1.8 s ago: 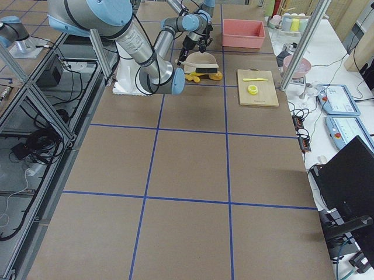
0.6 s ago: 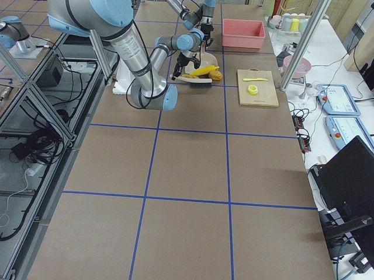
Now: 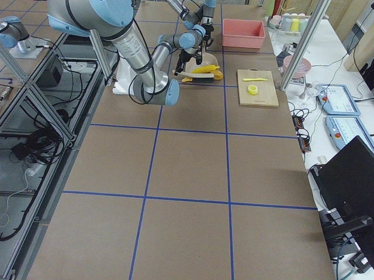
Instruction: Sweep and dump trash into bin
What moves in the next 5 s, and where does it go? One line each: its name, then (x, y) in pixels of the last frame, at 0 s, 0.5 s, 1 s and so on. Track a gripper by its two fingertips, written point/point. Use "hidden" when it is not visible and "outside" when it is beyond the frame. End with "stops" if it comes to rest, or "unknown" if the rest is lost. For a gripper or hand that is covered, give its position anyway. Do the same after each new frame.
beige hand brush with black bristles: (198, 77) (201, 72) (203, 67) (204, 64) (205, 62) (207, 62) (208, 61) (207, 63) (205, 66) (194, 77) (188, 83)
yellow-brown toy potato: (216, 75) (223, 78) (230, 82) (234, 83) stops
robot's right gripper: (175, 73)/(175, 75) (178, 67)/(178, 69) (180, 63)/(180, 65) (181, 59)/(181, 61) (182, 54)/(182, 57) (186, 53)/(185, 55) (187, 54)/(186, 56) (187, 55)/(186, 57) (184, 58)/(183, 60) (171, 70)/(170, 72) (164, 73)/(163, 76)

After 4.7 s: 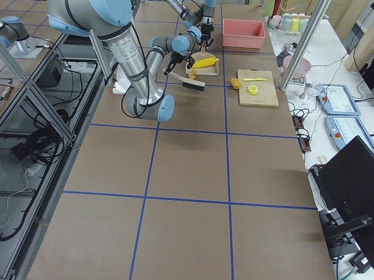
beige hand brush with black bristles: (188, 83) (187, 82) (186, 82) (185, 81) (194, 80) (199, 76) (204, 72) (208, 69) (209, 69) (210, 68) (204, 69)
tan toy ginger root: (192, 76) (192, 76) (192, 76) (192, 76) (193, 74) (195, 74) (196, 74) (197, 74) (199, 75) stops
robot's right gripper: (166, 73)/(165, 75) (164, 73)/(162, 75) (164, 70)/(162, 72) (164, 67)/(162, 69) (172, 67)/(171, 69) (183, 65)/(182, 67) (186, 58)/(185, 60) (189, 53)/(187, 55) (194, 48)/(192, 50) (191, 50)/(189, 52) (186, 61)/(184, 63)

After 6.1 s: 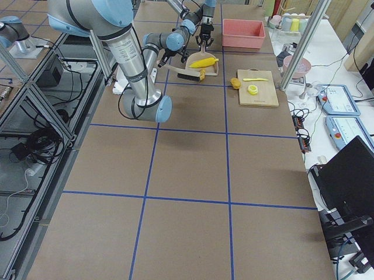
beige hand brush with black bristles: (184, 73) (182, 74) (181, 76) (180, 77) (180, 78) (182, 78) (188, 78) (192, 76) (194, 72) (197, 68) (199, 68)
tan toy ginger root: (200, 75) (200, 75) (200, 75) (200, 75) (200, 75) (201, 75) (202, 73) (203, 72) (204, 70) stops
robot's right gripper: (160, 65)/(159, 67) (158, 69)/(157, 72) (155, 69)/(154, 72) (150, 71)/(150, 73) (153, 74)/(152, 76) (159, 76)/(159, 78) (166, 76)/(165, 78) (169, 72)/(169, 74) (171, 66)/(170, 68) (174, 63)/(173, 66) (178, 60)/(177, 62)

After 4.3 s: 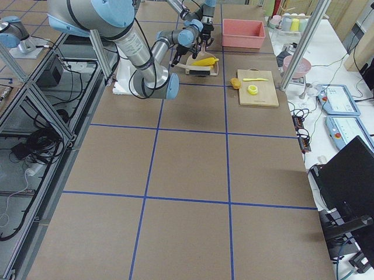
beige hand brush with black bristles: (195, 69) (199, 67) (200, 69) (199, 73) (196, 77) (195, 81) (197, 83) (198, 85) (201, 85) (203, 86) (206, 86)
robot's right gripper: (172, 65)/(172, 67) (176, 61)/(176, 63) (178, 61)/(178, 64) (174, 66)/(174, 69) (171, 72)/(171, 75) (169, 77)/(169, 79) (170, 79)/(170, 81) (172, 82)/(172, 84) (176, 84)/(175, 86) (178, 86)/(178, 89) (180, 88)/(180, 90)

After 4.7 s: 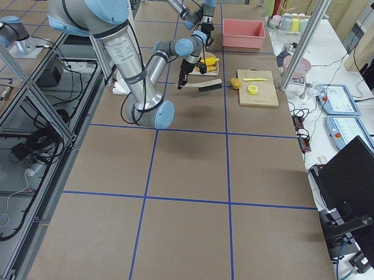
beige hand brush with black bristles: (205, 86) (207, 87) (214, 87) (223, 88) (232, 88) (228, 84) (222, 79) (223, 78) (226, 78) (230, 77) (235, 74)
yellow-brown toy potato: (236, 83) (236, 83) (236, 83) (236, 83) (236, 83) hidden hidden hidden hidden (224, 75) (224, 76)
robot's right gripper: (178, 87)/(179, 89) (181, 89)/(182, 92) (184, 92)/(185, 94) (194, 94)/(195, 96) (208, 95)/(210, 97) (207, 94)/(208, 96) (200, 89)/(202, 91) (192, 84)/(193, 86) (201, 88)/(203, 90) (209, 88)/(212, 90) (217, 87)/(220, 89)

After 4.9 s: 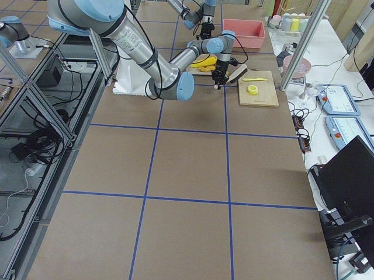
beige hand brush with black bristles: (235, 75) (235, 71) (234, 69) (228, 70) (222, 72) (216, 72) (211, 70) (212, 80) (208, 82) (203, 81) (201, 76)
yellow-brown toy potato: (224, 76) (223, 76) (222, 76) (219, 76) (216, 76) (214, 76) (214, 76) (214, 76) (214, 76) (214, 75) (214, 72)
robot's right gripper: (215, 88)/(218, 90) (218, 85)/(221, 86) (216, 83)/(219, 85) (212, 88)/(216, 89) (207, 91)/(211, 92) (202, 92)/(206, 93) (194, 88)/(198, 89) (189, 90)/(191, 93) (182, 86)/(182, 89) (178, 81)/(178, 83) (178, 74)/(178, 76)

